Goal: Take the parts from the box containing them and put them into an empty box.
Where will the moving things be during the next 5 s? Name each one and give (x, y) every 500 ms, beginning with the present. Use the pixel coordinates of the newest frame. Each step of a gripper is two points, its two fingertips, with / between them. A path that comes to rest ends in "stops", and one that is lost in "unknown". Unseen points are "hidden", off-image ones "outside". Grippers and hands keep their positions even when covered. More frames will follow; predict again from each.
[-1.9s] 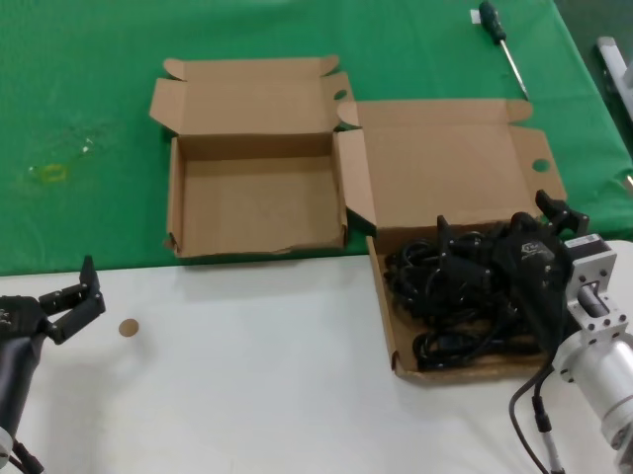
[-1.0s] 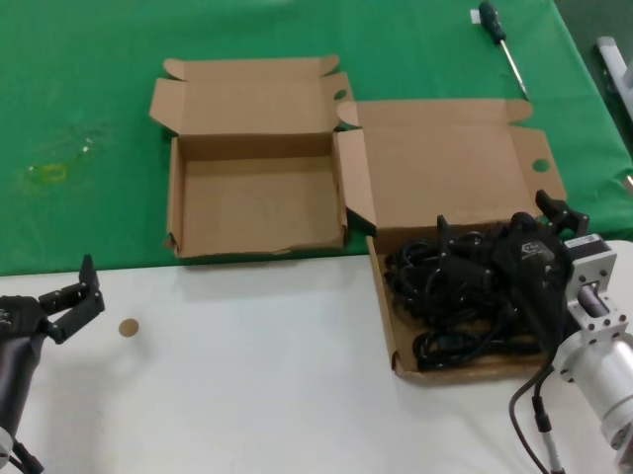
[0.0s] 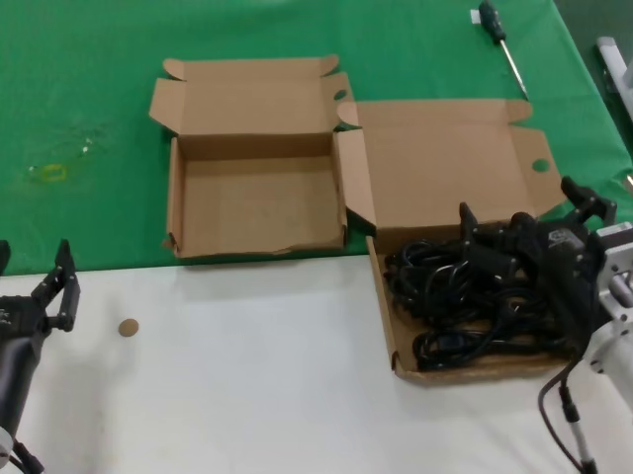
bundled black power cord: (473, 259) (473, 259) (473, 259) (473, 259) (473, 259) (473, 259) (468, 257) (461, 249) (425, 211) (326, 179) (241, 179)
robot's left gripper: (7, 251)/(66, 247) (25, 247)/(50, 245) (33, 245)/(43, 245) stops
robot's right gripper: (468, 211)/(565, 185) (470, 212)/(555, 148) (470, 277)/(490, 170) (505, 318)/(480, 219) (498, 300)/(469, 210) (482, 295)/(457, 215) (471, 285)/(454, 229) (464, 267)/(458, 245) (445, 224)/(441, 209) (333, 189)/(330, 174) (246, 193)/(243, 179)

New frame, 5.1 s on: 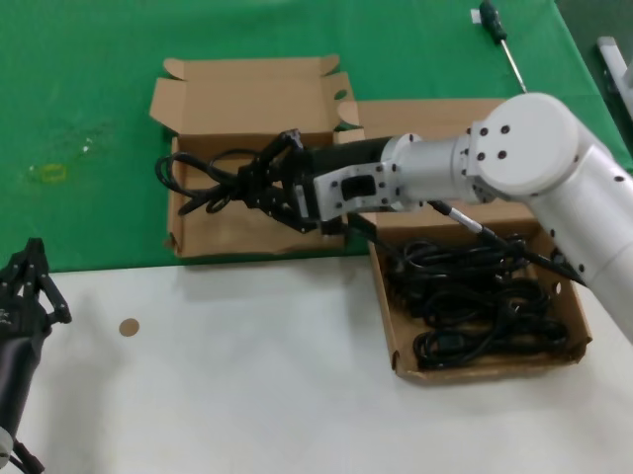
bundled black power cord: (229, 182) (233, 179) (235, 182) (237, 215) (237, 222) stops
robot's left gripper: (34, 245)/(42, 245) (34, 245)/(42, 245) (34, 245)/(42, 245) (34, 245)/(42, 245) (34, 245)/(42, 245) (34, 245)/(42, 245) (30, 246)/(46, 245) (9, 251)/(64, 247) outside/(79, 252) outside/(88, 257) outside/(90, 257)
robot's right gripper: (242, 194)/(238, 180) (245, 190)/(241, 177) (246, 192)/(241, 176) (246, 202)/(238, 172) (264, 204)/(249, 138) (273, 200)/(257, 110) (267, 208)/(271, 109) (276, 208)/(311, 116) (309, 208)/(371, 131) (363, 211)/(444, 157) (432, 222)/(524, 193)

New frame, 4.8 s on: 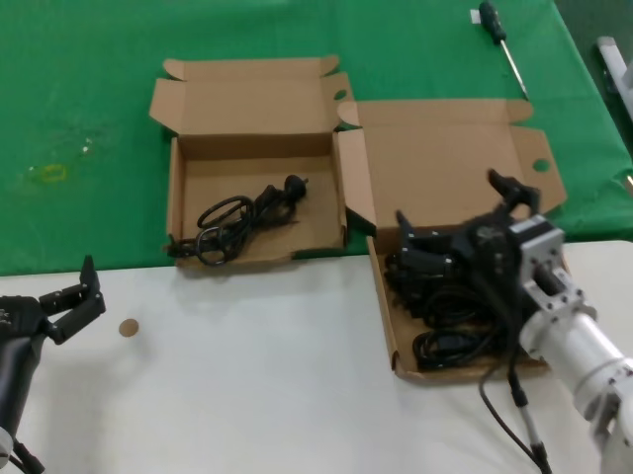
robot's right gripper: (403, 217)/(492, 178) (444, 224)/(538, 199) stops

